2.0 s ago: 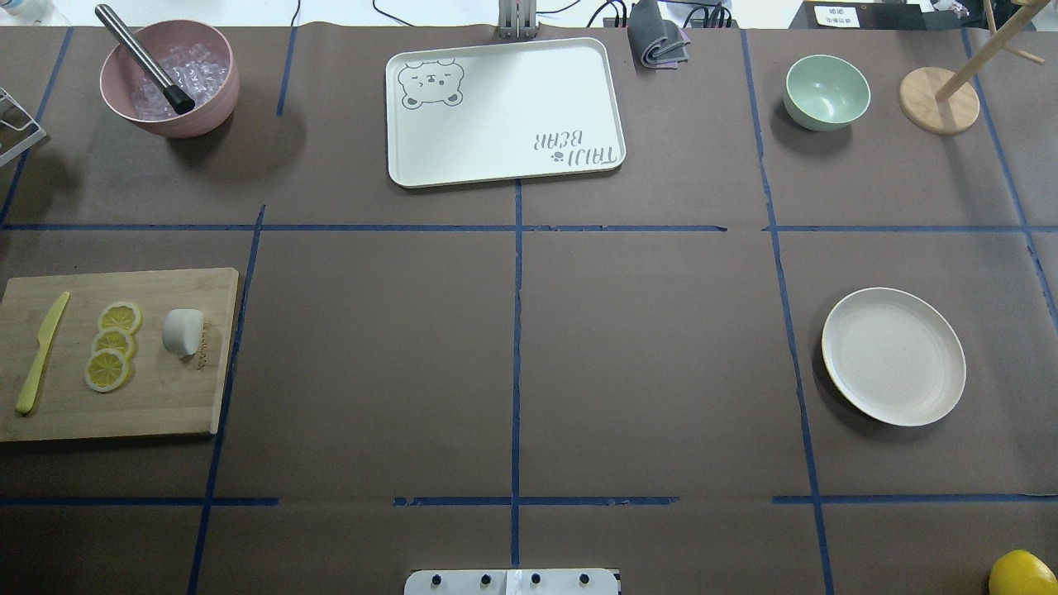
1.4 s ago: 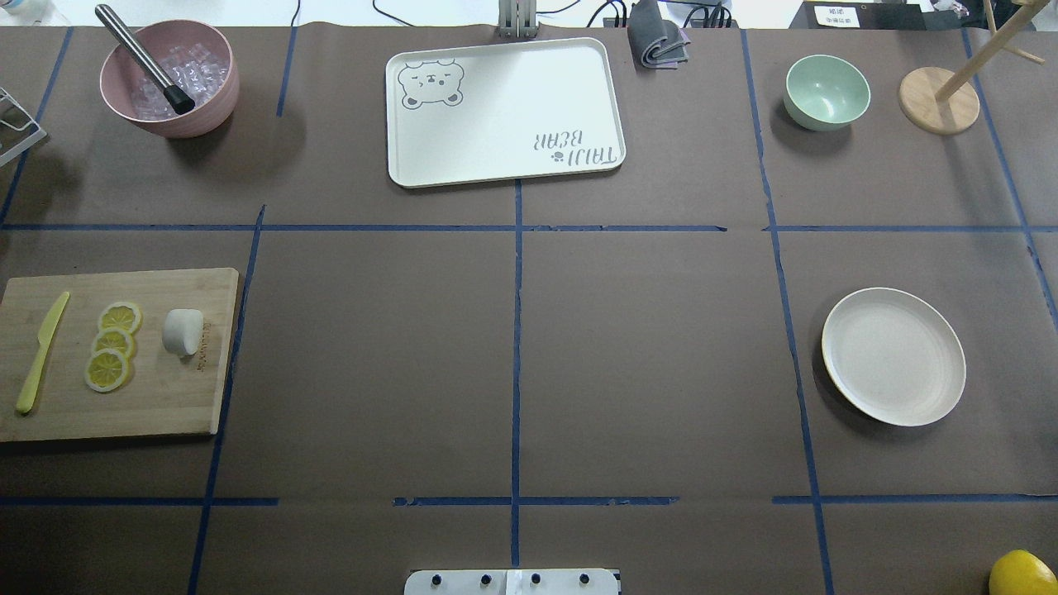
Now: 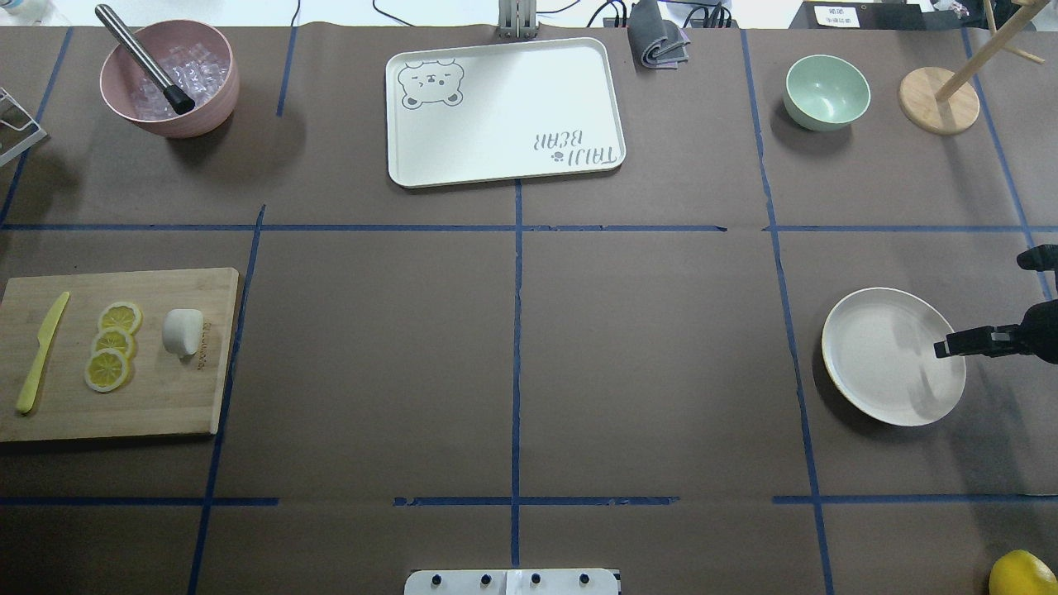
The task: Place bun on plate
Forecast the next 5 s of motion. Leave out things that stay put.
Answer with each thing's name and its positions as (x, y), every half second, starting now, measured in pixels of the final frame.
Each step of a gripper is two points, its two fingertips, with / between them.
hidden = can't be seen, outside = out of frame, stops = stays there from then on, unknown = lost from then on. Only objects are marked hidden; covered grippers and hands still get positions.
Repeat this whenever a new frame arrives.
round white plate: (893, 355) (891, 357) (878, 365) (757, 311) (599, 302) (509, 325) (501, 332) stops
robot's right gripper: (939, 350)/(989, 349) (931, 365)/(965, 364) (927, 357)/(934, 356) (826, 305)/(828, 306) (668, 301)/(670, 301) (572, 325)/(574, 325) (568, 334)/(571, 335) (568, 311)/(599, 318) (648, 235)/(707, 245) (815, 173)/(880, 164) (1031, 180)/outside

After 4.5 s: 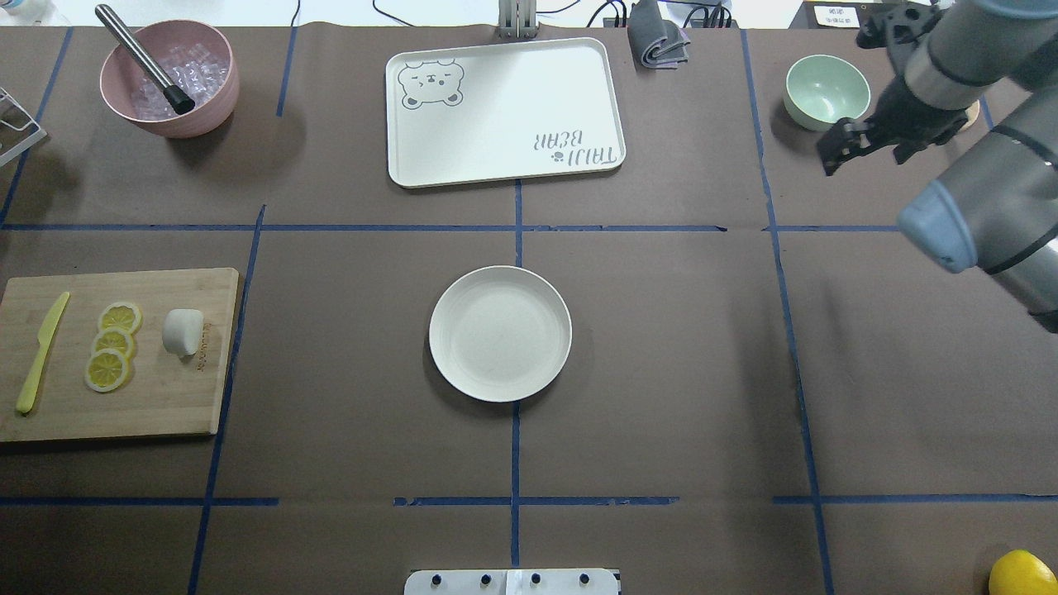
white bun: (183, 331) (183, 331) (183, 331) (183, 331) (183, 331) (183, 331) (183, 331) (183, 331) (221, 317) (261, 303) (308, 289)
robot's left gripper: outside outside outside (29, 294)/(101, 294) (123, 311)/(190, 312) (149, 312)/(209, 314) (153, 317)/(211, 319) (169, 328)/(210, 330) (183, 337)/(210, 338) (217, 322)/(236, 323) (308, 288)/(328, 289)
robot's right gripper: (831, 172)/(896, 160) (1048, 183)/outside outside outside stops

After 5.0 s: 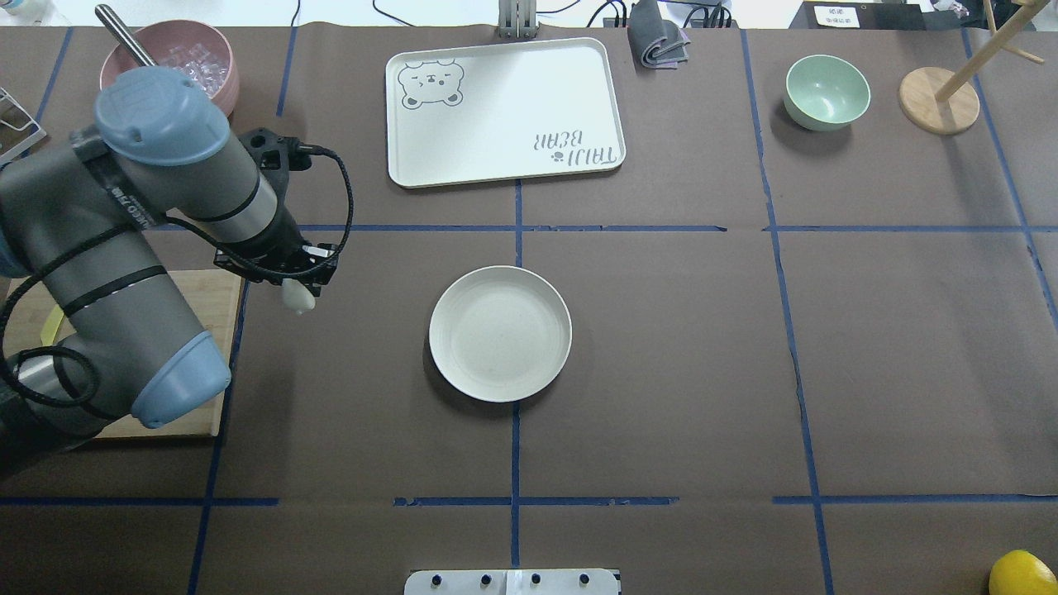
white bun: (299, 289) (408, 290) (498, 319) (509, 334) stops
robot's left gripper: (300, 289)/(320, 290) (406, 290)/(427, 289) (487, 323)/(508, 322) (499, 335)/(524, 334) (488, 333)/(538, 331) (446, 308)/(509, 307) (263, 265)/(327, 279) (3, 196)/(69, 212) outside outside outside

